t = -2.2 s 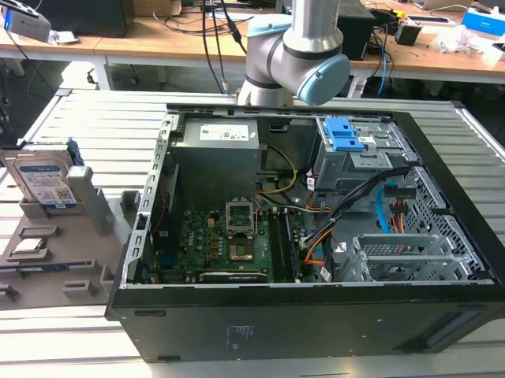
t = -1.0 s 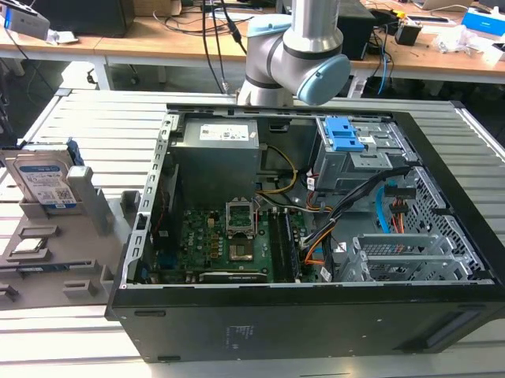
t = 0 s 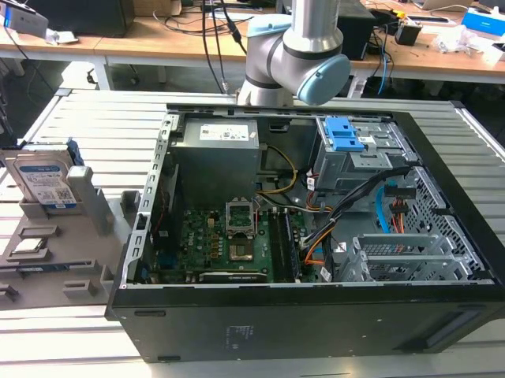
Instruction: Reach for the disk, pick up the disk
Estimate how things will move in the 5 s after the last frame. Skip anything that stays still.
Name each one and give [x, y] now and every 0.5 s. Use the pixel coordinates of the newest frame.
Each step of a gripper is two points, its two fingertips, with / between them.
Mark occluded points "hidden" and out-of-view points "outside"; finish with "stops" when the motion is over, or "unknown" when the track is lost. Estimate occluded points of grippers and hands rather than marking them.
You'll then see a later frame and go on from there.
gripper: [5, 141]/[5, 141] [5, 141]/[5, 141] [5, 141]/[5, 141] [6, 141]/[6, 141] [6, 141]/[6, 141] [6, 141]/[6, 141] [6, 140]/[6, 141] [6, 140]/[6, 141] [12, 134]/outside [16, 129]/outside [19, 125]/outside

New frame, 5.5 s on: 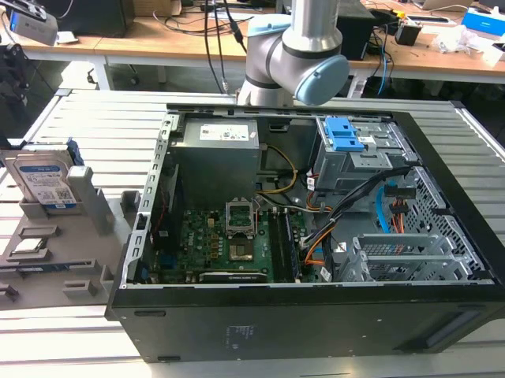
gripper: [22, 121]/[1, 143] [24, 121]/[3, 143] [24, 122]/[3, 143] [25, 124]/[5, 146] [26, 128]/[6, 150] [25, 132]/[5, 154] [23, 133]/[4, 154] [25, 135]/[6, 156] [27, 140]/[9, 162] [31, 147]/[15, 168] [33, 151]/[19, 172]

